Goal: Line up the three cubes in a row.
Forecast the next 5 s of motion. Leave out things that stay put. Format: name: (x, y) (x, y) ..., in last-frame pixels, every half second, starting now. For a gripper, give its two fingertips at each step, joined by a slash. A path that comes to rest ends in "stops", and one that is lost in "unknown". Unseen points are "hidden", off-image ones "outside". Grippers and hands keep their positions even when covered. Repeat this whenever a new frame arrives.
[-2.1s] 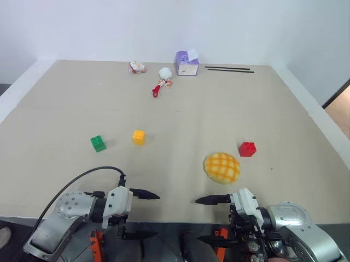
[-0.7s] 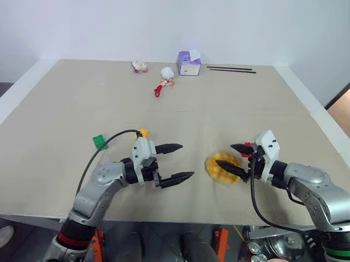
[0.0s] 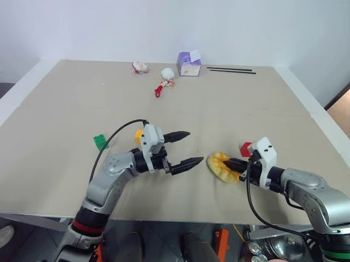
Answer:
round bread bun: (225, 167) (301, 125) (315, 142) (318, 153) (321, 164) (320, 163) (317, 161) (315, 160) stops
red cube: (249, 150) (251, 150) (251, 150) (252, 150) (252, 150) (253, 145) (242, 144) (207, 159) (206, 166) stops
left gripper: (191, 133)/(204, 158) (225, 119)/(241, 143) (230, 121)/(245, 146) (223, 123)/(238, 148) (217, 126)/(231, 150) (215, 126)/(228, 151) (204, 132)/(214, 157) (173, 149)/(176, 176) (167, 154)/(169, 183) (144, 146)/(151, 169) (91, 134)/(110, 146)
right gripper: (227, 159)/(223, 162) (302, 121)/(298, 130) (297, 131)/(287, 136) (278, 134)/(262, 137) (260, 136)/(237, 138) (258, 136)/(240, 139) (242, 138)/(232, 144) (197, 156)/(195, 167) (195, 162)/(196, 174) (188, 154)/(188, 169) (169, 128)/(166, 152)

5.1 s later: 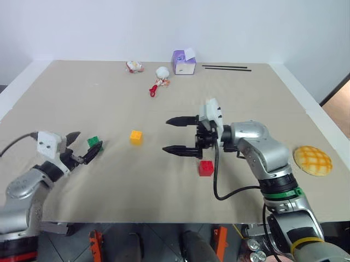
green cube: (95, 144) (95, 144) (95, 144) (91, 144) (88, 143) (93, 141) (120, 128) (162, 149) (175, 164) (181, 169) (181, 169)
left gripper: (80, 132)/(102, 141) (80, 138)/(102, 141) (80, 139)/(102, 137) (78, 140)/(99, 138) (78, 139)/(96, 137) (88, 135)/(100, 135) (119, 122)/(133, 127) (171, 144)/(174, 155) (183, 160)/(185, 171) (184, 160)/(187, 171) (160, 138)/(172, 146)
right gripper: (166, 122)/(162, 148) (159, 121)/(155, 148) (156, 120)/(152, 147) (156, 120)/(152, 147) (157, 120)/(153, 147) (162, 120)/(159, 147) (183, 120)/(182, 147) (203, 126)/(198, 153) (209, 133)/(202, 159) (211, 134)/(204, 159) (208, 126)/(201, 150)

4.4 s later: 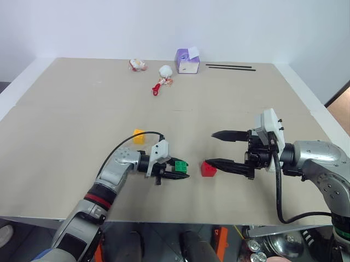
yellow cube: (138, 136) (139, 136) (140, 136) (141, 136) (141, 136) (139, 135) (146, 171) stops
left gripper: (189, 165)/(190, 176) (165, 142)/(175, 151) (141, 120)/(161, 126) (136, 122)/(155, 125) (135, 131)/(149, 131) (139, 130)/(151, 136) (156, 168)/(157, 180) (157, 167)/(157, 180) (159, 159)/(160, 179) (142, 135)/(152, 150) (111, 111)/(135, 112)
right gripper: (211, 135)/(205, 160) (209, 127)/(202, 152) (206, 119)/(198, 144) (202, 114)/(195, 138) (201, 112)/(194, 136) (201, 127)/(198, 153) (199, 142)/(198, 172) (199, 145)/(198, 173) (199, 142)/(198, 171) (220, 131)/(209, 149) (250, 117)/(226, 118)

